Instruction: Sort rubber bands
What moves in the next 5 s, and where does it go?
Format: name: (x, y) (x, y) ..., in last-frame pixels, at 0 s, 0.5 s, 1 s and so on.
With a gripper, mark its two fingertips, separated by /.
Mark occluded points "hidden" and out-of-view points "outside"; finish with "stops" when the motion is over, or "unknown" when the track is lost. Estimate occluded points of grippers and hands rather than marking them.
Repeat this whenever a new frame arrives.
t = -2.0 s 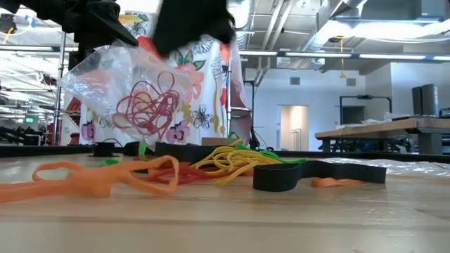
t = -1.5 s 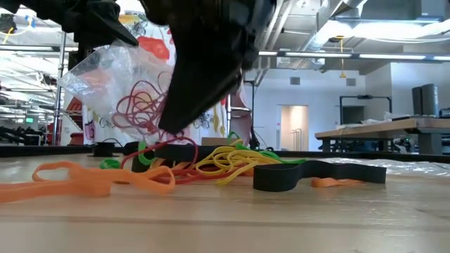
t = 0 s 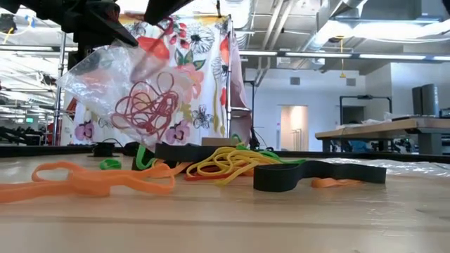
clear plastic zipper bag: (127, 93) (123, 93) (129, 94) (121, 97) (109, 100) (121, 59) (129, 48) (121, 48) (121, 50) (130, 55) (133, 56)
red rubber band: (149, 48) (153, 53) (165, 25) hidden hidden hidden (169, 1) (168, 23) (174, 32) (186, 28) (190, 32)
robot's left gripper: (137, 47)/(137, 47) (134, 46)/(134, 46) (139, 50)/(139, 50) (138, 56)/(138, 56) (125, 45)/(125, 45) outside outside outside (154, 14)/(154, 14) outside (161, 3)/(161, 3)
robot's right gripper: (153, 25)/(153, 25) (158, 35)/(158, 35) (166, 12)/(166, 12) (183, 7)/(183, 7) outside outside outside (158, 16)/(158, 16) (149, 35)/(149, 35) (157, 36)/(157, 37) (171, 18)/(173, 25)

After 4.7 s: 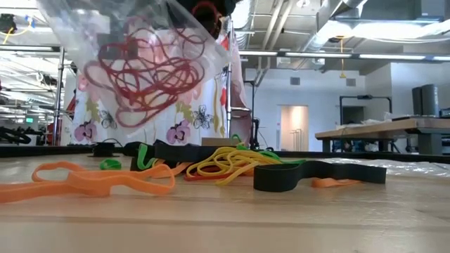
clear plastic zipper bag: (134, 56) (132, 56) (130, 56) (123, 46) (125, 47) (125, 44) (125, 41) (124, 39) (128, 52) (133, 59) (115, 55)
red rubber band: (191, 27) (189, 35) (186, 44) (172, 44) (172, 45) (168, 42) (163, 39) (158, 37) (163, 35) (166, 41) (140, 55)
robot's left gripper: outside (156, 6)/(156, 6) outside outside outside outside outside outside (154, 1)/(154, 1) (154, 5)/(154, 5) outside
robot's right gripper: (155, 24)/(156, 28) (186, 3)/(186, 11) (196, 5)/(198, 12) (193, 37)/(199, 39) (192, 46)/(198, 48) (184, 21)/(184, 21) (161, 13)/(161, 13) (161, 50)/(161, 50) (157, 30)/(162, 34) outside/(173, 1) (224, 15)/(228, 18)

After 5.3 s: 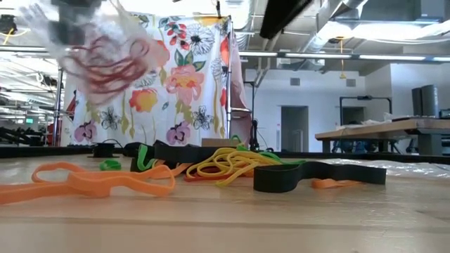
clear plastic zipper bag: (91, 48) (91, 56) (87, 63) (87, 67) stops
red rubber band: (116, 54) (105, 51) (93, 76) (95, 79) stops
red rubber band: (214, 174) (214, 174) (214, 174) (214, 174) (220, 138) (223, 94) (219, 35) (229, 41) (257, 48) (259, 59) (231, 97)
yellow rubber bands: (232, 165) (232, 165) (232, 165) (232, 165) (235, 148) (234, 134) (221, 139) (226, 148) (231, 150) (232, 149) (228, 156)
robot's left gripper: outside (110, 12)/(110, 12) stops
robot's right gripper: (262, 41)/(267, 41) (250, 48)/(255, 50) (253, 89)/(254, 91) (192, 97)/(196, 104) (276, 205)/(277, 202) (215, 25)/(215, 25) outside outside (236, 0)/(236, 0) (231, 11)/(231, 11) (228, 7)/(229, 12)

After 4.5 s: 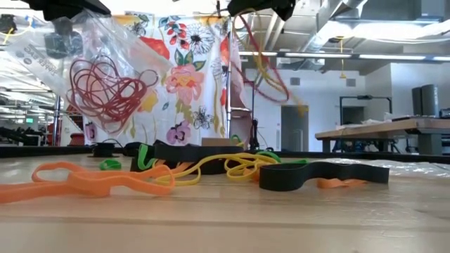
red rubber band: (259, 59) (231, 97) (204, 135) (187, 157) stops
yellow rubber bands: (232, 149) (228, 156) (224, 164) (221, 168) stops
robot's right gripper: (231, 11)/(231, 11) (228, 7)/(229, 12) (202, 117)/(203, 118) (199, 141)/(200, 141) (204, 144)/(206, 143) (191, 136)/(197, 136) (171, 120)/(177, 122) (171, 133)/(177, 133) (175, 145)/(180, 143) (177, 148)/(181, 147) (182, 152)/(181, 147)

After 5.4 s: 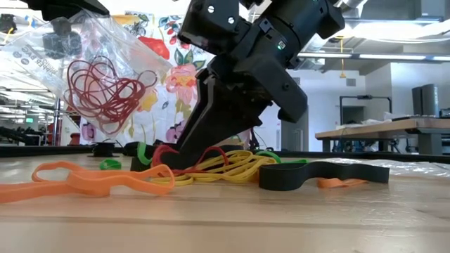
red rubber band: (188, 160) (188, 160) (187, 159) (104, 149) (97, 163) (109, 171) (109, 171) (109, 171) (111, 170) (115, 135) (156, 81)
yellow rubber bands: (221, 168) (221, 168) (221, 168) (218, 168) (218, 168) (219, 168) (219, 167) (219, 167) (219, 167) (209, 169) (199, 166)
wide black rubber band: (197, 155) (197, 155) (197, 151) (175, 122) (167, 141) (167, 156) (167, 156) (167, 156) (164, 155) (145, 113) (184, 47)
robot's right gripper: (183, 153)/(180, 146) (183, 152)/(178, 145) (180, 148)/(180, 148) (139, 74)/(139, 74) (190, 120)/(192, 118) (161, 113)/(168, 111) (60, 103)/(74, 110) (54, 157)/(70, 157) (81, 176)/(86, 176) (30, 56)/(30, 56) (143, 19)/(143, 19)

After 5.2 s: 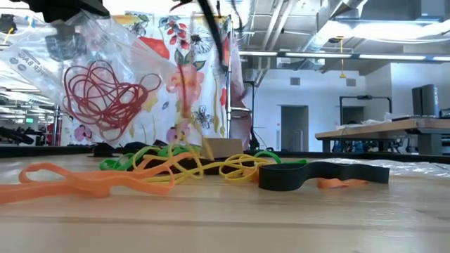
red rubber band: (183, 60) (187, 96) (192, 132) (195, 161) (195, 161) (196, 161) (202, 162) (210, 143) (222, 76) (231, 79) (226, 74)
yellow rubber bands: (197, 164) (198, 166) (199, 167) (200, 168) (200, 168) (200, 168) (201, 168) (203, 162) (207, 144) (214, 151) (205, 142)
wide black rubber band: (218, 21) (220, 72) (222, 123) (224, 164) (224, 164) (225, 164) (228, 163) (235, 161) (255, 159) (267, 168) (267, 168)
wide black rubber band: (188, 166) (188, 166) (188, 166) (188, 166) (188, 166) (188, 166) (189, 164) (199, 151) (229, 115) (243, 116) (229, 108)
robot's right gripper: (182, 1)/(182, 1) outside outside (209, 57)/(213, 59) (201, 121)/(205, 120) (197, 129)/(201, 129) (193, 176)/(197, 172) (187, 134)/(188, 134) (219, 82)/(219, 82) (227, 84)/(227, 84) (217, 83)/(218, 83)

